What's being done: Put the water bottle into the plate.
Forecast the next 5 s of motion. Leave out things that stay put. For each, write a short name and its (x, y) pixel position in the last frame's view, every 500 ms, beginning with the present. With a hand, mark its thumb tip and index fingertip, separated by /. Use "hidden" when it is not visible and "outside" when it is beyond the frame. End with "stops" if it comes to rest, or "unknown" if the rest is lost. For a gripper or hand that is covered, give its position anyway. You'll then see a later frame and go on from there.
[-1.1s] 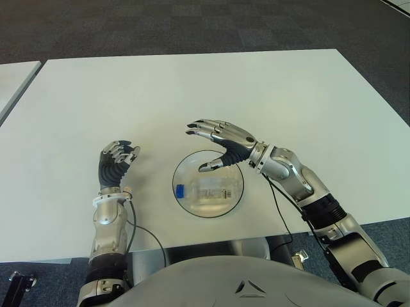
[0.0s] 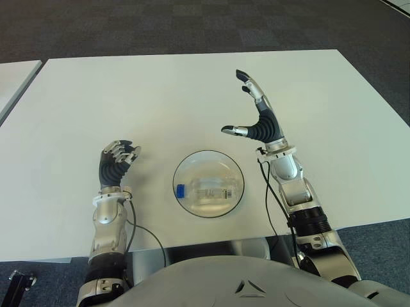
left robot hand: (140, 147)/(132, 143) (140, 147)/(132, 142) (140, 147)/(132, 142) (140, 146)/(133, 142) (141, 146)/(134, 141) (142, 145)/(135, 141) (144, 146)/(137, 142) (147, 147)/(141, 143) stops
right robot hand: (222, 130)/(236, 71) (230, 131)/(245, 82) (239, 132)/(253, 94) (247, 133)/(261, 105) (244, 135)/(258, 108) (241, 138)/(254, 112) (243, 131)/(249, 115) (243, 127)/(245, 119) (243, 129)/(243, 122) (242, 131)/(242, 125) (242, 132)/(240, 128)

